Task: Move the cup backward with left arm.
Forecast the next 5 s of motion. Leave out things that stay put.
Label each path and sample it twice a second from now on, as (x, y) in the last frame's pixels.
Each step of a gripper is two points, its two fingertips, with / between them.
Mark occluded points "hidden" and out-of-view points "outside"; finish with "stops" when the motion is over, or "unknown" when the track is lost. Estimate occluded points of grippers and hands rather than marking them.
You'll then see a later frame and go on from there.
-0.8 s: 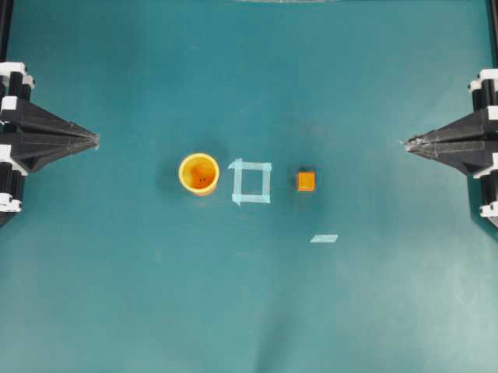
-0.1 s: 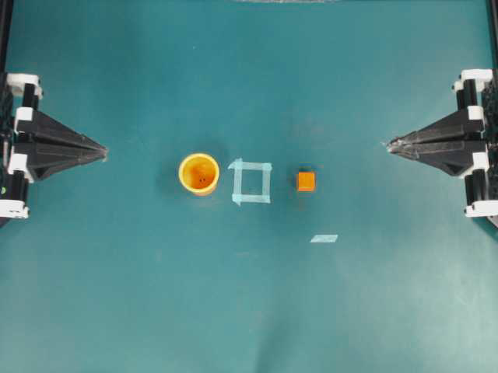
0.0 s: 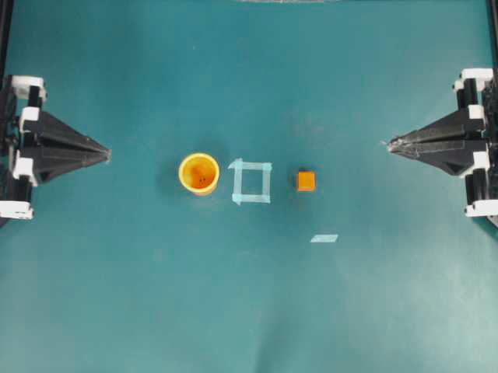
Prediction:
orange cup: (199, 174) (199, 174) (199, 174) (199, 174) (199, 174) (201, 173) (203, 174) (206, 172) (204, 139) (198, 84) (194, 40)
robot's left gripper: (108, 144)/(107, 162) (120, 128)/(116, 183) (140, 130)/(139, 187) (169, 146)/(169, 197) (198, 149)/(199, 198) (208, 147)/(210, 196) (216, 156)/(217, 198) (218, 157)/(219, 196) (217, 121)/(222, 159) (205, 61)/(219, 96) (196, 18)/(215, 49)

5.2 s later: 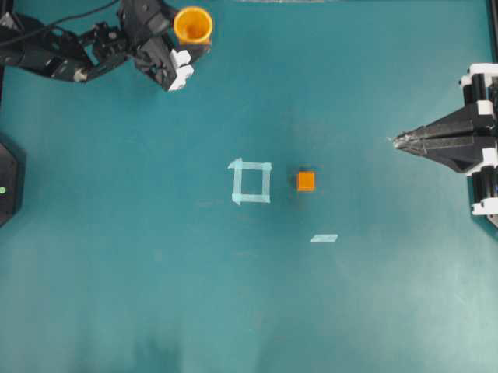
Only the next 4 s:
orange cup: (193, 26) (192, 17) (191, 10) stops
robot's left gripper: (196, 6)/(215, 37) outside/(213, 23) stops

